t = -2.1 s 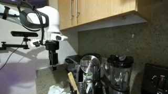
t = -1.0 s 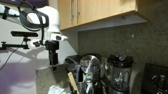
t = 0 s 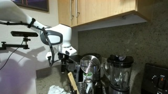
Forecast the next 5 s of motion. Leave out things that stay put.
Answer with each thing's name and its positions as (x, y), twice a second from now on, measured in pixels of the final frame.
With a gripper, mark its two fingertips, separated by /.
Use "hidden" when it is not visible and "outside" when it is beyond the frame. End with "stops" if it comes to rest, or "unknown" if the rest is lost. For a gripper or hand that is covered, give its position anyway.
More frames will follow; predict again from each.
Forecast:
gripper: (63, 75)/(63, 68) (65, 67)/(65, 61) (66, 66)/(66, 60) (67, 66)/(67, 60) (66, 68)/(66, 62) (67, 69)/(67, 63) (67, 66)/(67, 61) (69, 64)/(69, 59) (69, 67)/(69, 62) (68, 70)/(68, 64) (66, 69)/(65, 64)

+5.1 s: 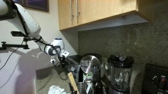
toaster oven glass door: (68, 67) (65, 70) (63, 74) (62, 76) stops
gripper: (64, 69)/(64, 64) (60, 71)/(59, 66) (56, 73)/(55, 68) (57, 73)/(56, 68) (64, 73)/(64, 67) (68, 72)/(68, 66) (71, 72)/(70, 66) (73, 72)/(72, 66) (73, 70)/(73, 68) (73, 69)/(73, 69) (67, 71)/(67, 71)

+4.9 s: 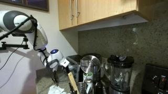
white plate: (72, 68) (65, 69) (60, 67) (60, 63) (65, 58) (71, 57) (76, 57) (77, 57) (76, 58) stops
gripper: (69, 70)/(69, 70) (61, 71)/(61, 70) (58, 68)/(58, 68) (58, 65)/(58, 65) (62, 61)/(62, 61) (68, 57)/(68, 57) (73, 62)/(73, 61) (74, 64)/(74, 60) (75, 64)/(76, 58) (73, 62)/(73, 56) (68, 60)/(67, 55)

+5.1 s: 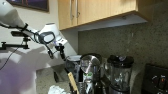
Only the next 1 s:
gripper: (65, 60)/(64, 56) (57, 61)/(54, 58) (55, 62)/(52, 60)

